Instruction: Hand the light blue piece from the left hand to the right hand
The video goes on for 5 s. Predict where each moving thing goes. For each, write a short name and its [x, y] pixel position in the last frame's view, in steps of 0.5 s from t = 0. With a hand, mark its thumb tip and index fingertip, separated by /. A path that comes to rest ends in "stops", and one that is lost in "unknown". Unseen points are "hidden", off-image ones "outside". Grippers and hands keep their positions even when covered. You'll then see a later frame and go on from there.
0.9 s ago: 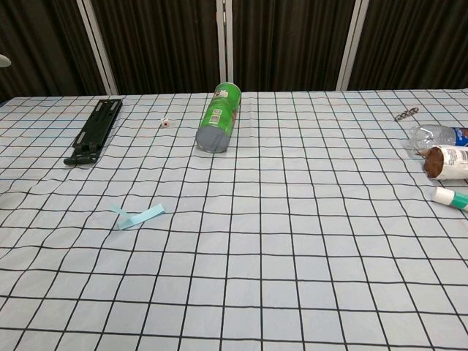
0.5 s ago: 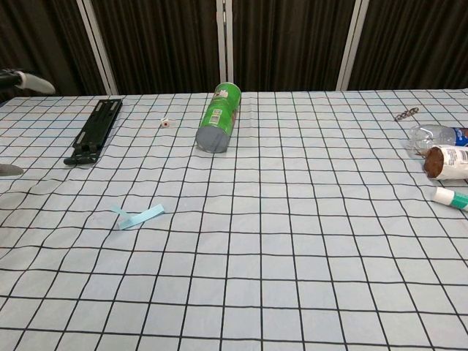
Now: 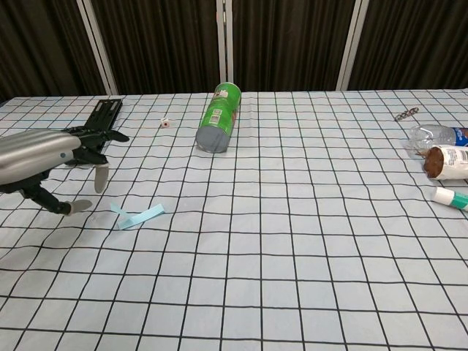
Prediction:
light blue paper strip: [142, 217] [142, 217] [142, 217] [143, 216] [153, 201] [193, 145] [235, 93] [287, 71] [304, 76] [313, 75] [316, 80]
light blue paper strip: [123, 213] [135, 214] [132, 211] [130, 209] [140, 196] [181, 132] [227, 71] [280, 44] [298, 51] [310, 52] [312, 58]
left robot hand: [91, 203]/[99, 192] [121, 217]/[129, 207] [121, 210]/[128, 201] [123, 206]/[127, 199] [135, 191]/[134, 189] [175, 123]/[174, 120] [222, 58]/[221, 55] [277, 30]/[275, 26] [295, 38]/[292, 33] [306, 40]/[303, 36] [310, 46]/[307, 41]
right robot hand: outside outside outside outside outside outside [421, 120]/[399, 69] [340, 97]/[332, 68] [325, 88]/[324, 67] [326, 85]/[325, 71] [324, 88]/[325, 76]

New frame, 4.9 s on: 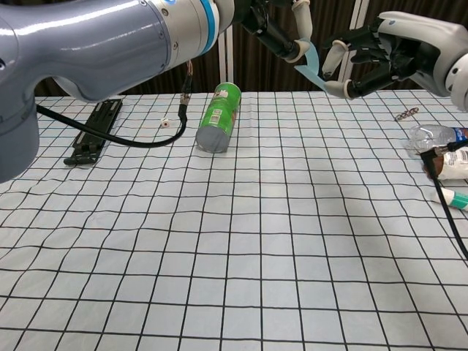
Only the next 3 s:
light blue paper strip: [314, 79] [320, 82] [324, 86] [326, 95] [331, 112] [343, 162] [320, 215]
light blue paper strip: [312, 57] [316, 62] [319, 66] [318, 67] [312, 59] [264, 41] [155, 107]
left robot hand: [309, 45]/[306, 40] [313, 49]/[310, 45] [315, 53]/[313, 48] [315, 53]/[313, 48] [308, 45]/[305, 40] [254, 32]/[251, 26] [148, 97]/[151, 87]
right robot hand: [324, 86]/[325, 76] [323, 93]/[325, 78] [322, 99]/[325, 83] [325, 104]/[328, 93] [332, 118]/[335, 110] [352, 161]/[352, 144] [358, 189]/[344, 130]

